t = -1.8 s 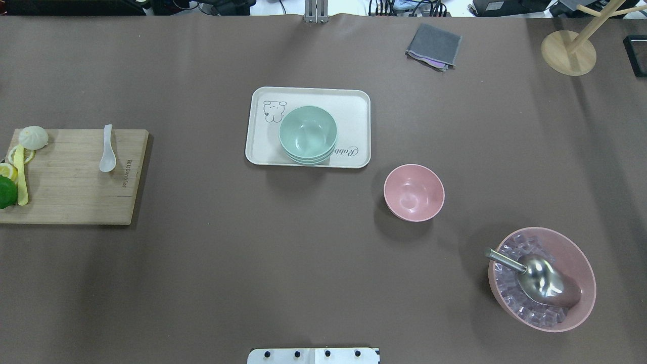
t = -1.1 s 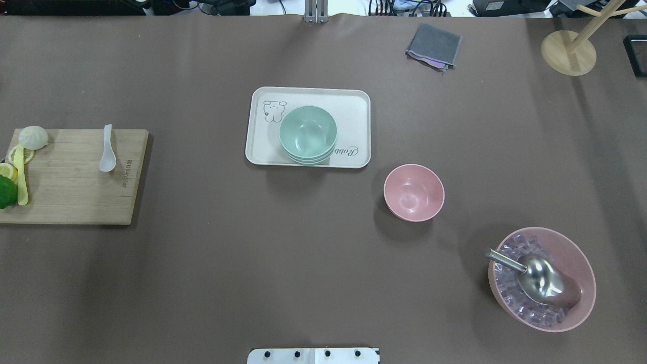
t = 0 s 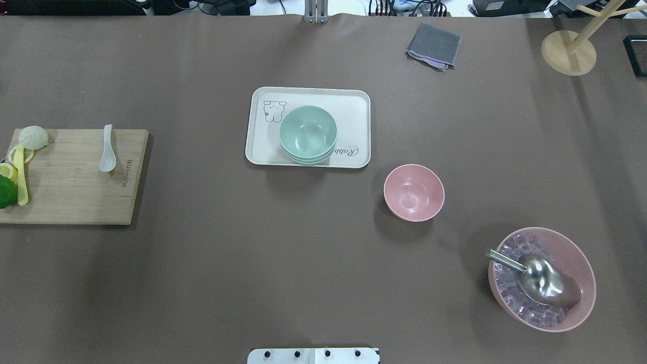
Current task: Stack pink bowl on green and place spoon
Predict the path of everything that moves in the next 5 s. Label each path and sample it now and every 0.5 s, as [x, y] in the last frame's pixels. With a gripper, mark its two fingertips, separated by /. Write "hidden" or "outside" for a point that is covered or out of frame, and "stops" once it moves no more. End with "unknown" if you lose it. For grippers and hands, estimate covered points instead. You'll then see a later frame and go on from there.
robot's right gripper: outside outside outside outside outside outside outside outside outside [558, 99]/[588, 91] [473, 122]/[499, 109]

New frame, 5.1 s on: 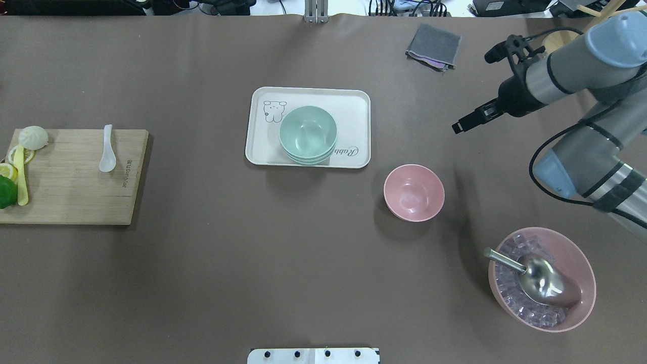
small pink bowl: [413, 193] [413, 193] [414, 188] [416, 174] [419, 159] [423, 137] [425, 115] [419, 105] stops
robot's left gripper: outside outside outside outside outside/[20, 112] [53, 113]/[90, 112] [86, 117]/[122, 117] [90, 126]/[122, 126] [94, 134]/[121, 134] [95, 137]/[117, 138] [100, 139]/[114, 139]
robot's right gripper: [456, 129]/[482, 116] [417, 161]/[442, 147] [412, 189]/[430, 177] [424, 181]/[426, 181] [431, 159]/[432, 158] [438, 132]/[439, 131] [441, 112]/[442, 112] [434, 102]/[436, 102] stops

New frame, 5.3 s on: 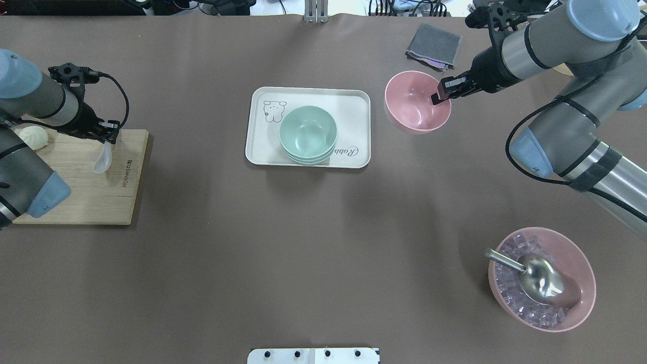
small pink bowl: [418, 103] [406, 85] [351, 89] [321, 112] [313, 122] [309, 125] stops
white ceramic spoon: [104, 154] [107, 148] [130, 131] [144, 123] [147, 121] [148, 121] [149, 121] [159, 120] [197, 119] [267, 119] [306, 121]
robot's left gripper: [106, 139]/[113, 139] [111, 133]/[117, 133] [130, 114]/[137, 112] [143, 105]/[150, 103] [144, 105]/[151, 103] [144, 106]/[151, 104] [147, 105]/[153, 103] [149, 104]/[156, 102] [193, 104]/[199, 101] [265, 102]/[271, 99] [299, 105]/[305, 101]
robot's right gripper: [434, 100]/[435, 100] [424, 87]/[426, 87] [372, 90]/[374, 90] [339, 115]/[340, 115] [337, 123]/[339, 123] [333, 125]/[334, 125] [327, 124]/[330, 124] [319, 111]/[349, 112] [330, 95]/[365, 97] [374, 85]/[407, 85] [412, 78]/[443, 76]

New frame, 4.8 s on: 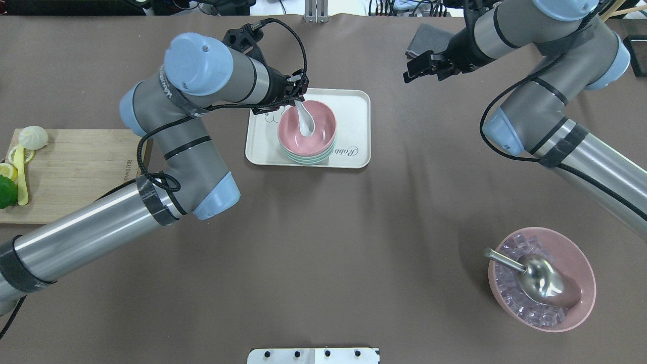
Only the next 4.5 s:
robot's left gripper: [293, 101]/[299, 97] [297, 110]/[312, 103] [245, 105]/[282, 94] [170, 88]/[210, 86] [86, 96]/[128, 95] outside/[7, 113] outside outside outside outside
robot's right gripper: [405, 80]/[436, 78] [419, 76]/[450, 73] [450, 72]/[479, 66] [534, 86]/[564, 78] [582, 106]/[614, 100] [613, 106]/outside [639, 109]/outside outside outside outside

